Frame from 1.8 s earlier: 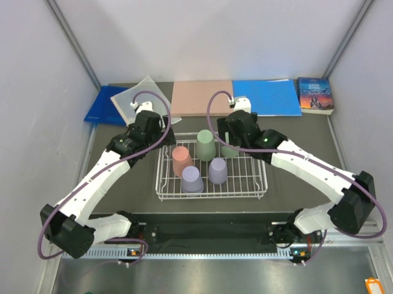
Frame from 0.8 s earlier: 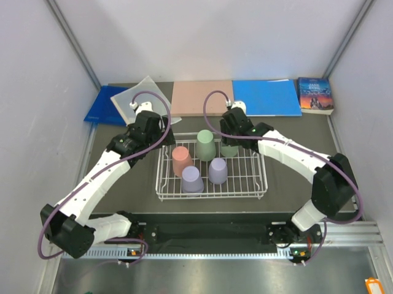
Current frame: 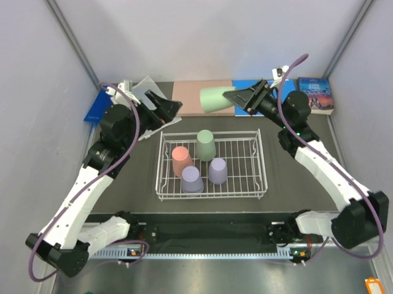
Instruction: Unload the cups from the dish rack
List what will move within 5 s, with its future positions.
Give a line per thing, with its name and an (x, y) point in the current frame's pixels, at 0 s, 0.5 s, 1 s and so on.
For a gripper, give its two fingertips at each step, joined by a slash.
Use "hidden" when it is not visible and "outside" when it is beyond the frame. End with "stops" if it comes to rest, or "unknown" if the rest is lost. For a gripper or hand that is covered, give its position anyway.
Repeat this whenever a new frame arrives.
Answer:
short green cup: (217, 99) (204, 105) (199, 105) (198, 109) (195, 110) (191, 109) (171, 97) (141, 119) (141, 145) (144, 150) (146, 148)
robot's left gripper: (165, 111)/(180, 103) (184, 105)/(191, 97) (183, 102)/(189, 94) (178, 103)/(188, 95) (185, 108)/(193, 101) (190, 105)/(190, 105) (178, 96)/(179, 95) (142, 112)/(143, 112) (149, 142)/(150, 141) (151, 147)/(152, 146) (140, 145)/(155, 139)
robot's right gripper: (226, 93)/(230, 96) (212, 99)/(211, 102) (206, 99)/(206, 102) (205, 104)/(207, 106) (202, 103)/(204, 106) (199, 103)/(199, 106) (204, 90)/(219, 97) (248, 107)/(269, 111) (243, 114)/(266, 115) (238, 118)/(260, 118) (236, 119)/(258, 119)

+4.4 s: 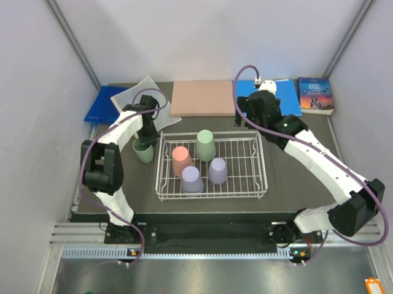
tall green cup: (206, 145) (206, 145) (206, 145) (205, 145) (205, 145) (212, 128) (216, 114) (210, 113) (205, 112) (193, 115) (170, 112)
robot's left gripper: (151, 147)/(152, 147) (142, 148)/(155, 143) (130, 127)/(149, 118) (130, 133)/(148, 123) (131, 135)/(149, 125) (135, 134)/(152, 125) (167, 123)/(177, 111) (181, 118)/(182, 106) (177, 112)/(179, 101) (183, 113)/(184, 104) (177, 110)/(178, 109)
robot's right gripper: (238, 117)/(261, 118) (236, 119)/(259, 119) (214, 127)/(237, 123) (197, 138)/(218, 132) (199, 138)/(208, 135) (202, 126)/(214, 124) (229, 106)/(234, 111) (224, 101)/(225, 106) (221, 102)/(221, 107) (204, 106)/(204, 110) (202, 108)/(209, 115)

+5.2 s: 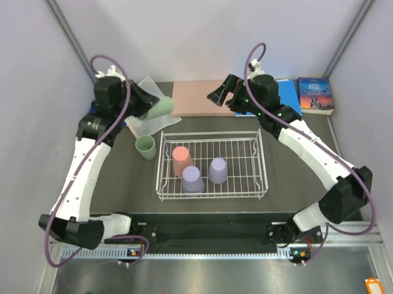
tall green cup: (155, 108) (122, 130) (122, 143) (124, 149) (123, 151) (123, 151) (123, 151) (123, 151) (123, 151) (123, 151) hidden
salmon pink cup: (182, 162) (182, 162) (182, 162) (182, 162) (182, 162) (182, 162) (182, 162) (182, 162) (182, 162) (182, 162) (184, 140)
robot's left gripper: (156, 100)/(157, 99) (126, 124)/(128, 123) (127, 138)/(128, 137) (132, 144)/(133, 143) (130, 146)/(132, 145) (118, 143)/(132, 135) (117, 123)/(137, 110) (162, 136)/(185, 131) (166, 153)/(189, 151) (173, 153)/(187, 151) (169, 133)/(186, 130)
robot's right gripper: (208, 97)/(225, 102) (227, 113)/(251, 113) (227, 121)/(251, 119) (225, 122)/(249, 120) (223, 124)/(246, 121) (222, 123)/(245, 121) (221, 124)/(243, 121) (221, 124)/(244, 121) (223, 129)/(246, 128) (224, 130)/(247, 128) (224, 125)/(247, 124)

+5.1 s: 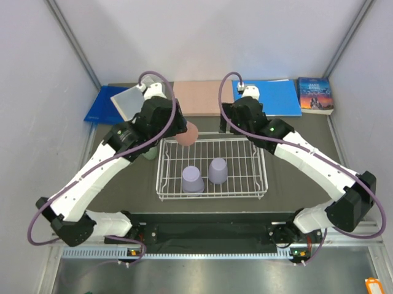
salmon pink cup: (184, 132) (186, 116) (200, 113) (204, 119) (216, 93) (230, 91) (233, 117) (228, 121) (223, 121) stops
robot's left gripper: (168, 125)/(184, 121) (167, 116)/(176, 108) (185, 115)/(184, 106) (190, 119)/(189, 110) (181, 119)/(188, 105) (147, 132)/(163, 118) (145, 138)/(162, 125) (145, 139)/(162, 126) (145, 140)/(162, 127) (144, 138)/(163, 127) (167, 152)/(189, 152)
robot's right gripper: (222, 123)/(244, 123) (228, 109)/(235, 114) (226, 110)/(227, 114) (213, 111)/(213, 112) (213, 106)/(213, 106) (224, 93)/(224, 93) (225, 114)/(226, 114) (218, 118)/(218, 118) (211, 120)/(219, 120) (213, 98)/(231, 99) (227, 121)/(248, 120)

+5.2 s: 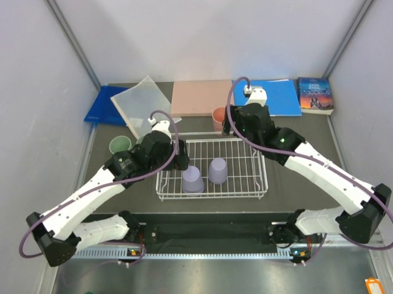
tall purple cup: (193, 181) (193, 181) (194, 181) (194, 181) (194, 181) (193, 169) (193, 145) (200, 130) (216, 124) (223, 122) (252, 111)
robot's left gripper: (166, 159)/(189, 160) (172, 167)/(195, 172) (174, 165)/(197, 170) (177, 164)/(199, 169) (183, 169)/(204, 174) (182, 169)/(197, 173) (169, 133)/(184, 133) (182, 131)/(193, 130) (204, 124)/(208, 117) (207, 118)/(206, 112) (208, 122)/(209, 111)
robot's right gripper: (224, 122)/(246, 122) (222, 133)/(244, 133) (225, 134)/(247, 135) (224, 136)/(246, 137) (224, 137)/(246, 137) (224, 137)/(246, 137) (222, 134)/(241, 135) (233, 125)/(245, 126) (236, 124)/(249, 124) (239, 120)/(251, 119) (229, 120)/(229, 120)

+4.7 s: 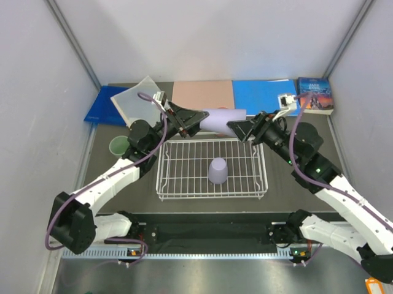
tall purple cup: (223, 121) (266, 106) (292, 116) (288, 125) (286, 129) (286, 128) (286, 128) (286, 128) hidden hidden hidden
short purple cup: (217, 171) (217, 171) (217, 171) (217, 171) (217, 171) (217, 171) (217, 171) (217, 171) (217, 171) (212, 166) (197, 120)
robot's left gripper: (209, 119)/(208, 113) (200, 123)/(208, 110) (164, 140)/(180, 127) (158, 145)/(176, 133) (159, 148)/(177, 136) (161, 145)/(180, 134) (184, 148)/(205, 147) (202, 159)/(223, 163) (206, 160)/(227, 166) (206, 159)/(220, 163) (188, 120)/(194, 115)
robot's right gripper: (230, 121)/(241, 120) (246, 113)/(247, 113) (287, 111)/(287, 111) (282, 120)/(282, 120) (279, 125)/(280, 125) (276, 105)/(283, 110) (259, 91)/(277, 98) (245, 112)/(263, 116) (241, 117)/(259, 120) (240, 117)/(259, 121) (246, 116)/(264, 121)

